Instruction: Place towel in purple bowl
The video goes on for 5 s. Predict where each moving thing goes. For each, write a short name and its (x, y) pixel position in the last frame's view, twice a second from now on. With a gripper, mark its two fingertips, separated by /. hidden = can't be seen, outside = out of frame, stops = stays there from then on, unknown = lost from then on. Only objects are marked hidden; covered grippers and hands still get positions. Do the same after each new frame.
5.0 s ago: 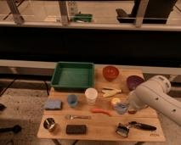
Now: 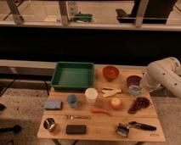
light blue towel: (135, 91) (135, 89) (134, 88) (134, 87) (134, 86) (134, 85) (134, 84) (133, 83) (133, 82) (133, 81) (133, 80)
robot gripper: (137, 93)/(137, 89) (137, 91)/(137, 88) (137, 90)/(137, 87) (137, 89)/(136, 86) (137, 88)/(136, 85) (137, 87)/(136, 84) (137, 86)/(136, 82) (136, 85)/(136, 81) (136, 84)/(136, 80) (136, 83)/(135, 79) (136, 82)/(135, 78)

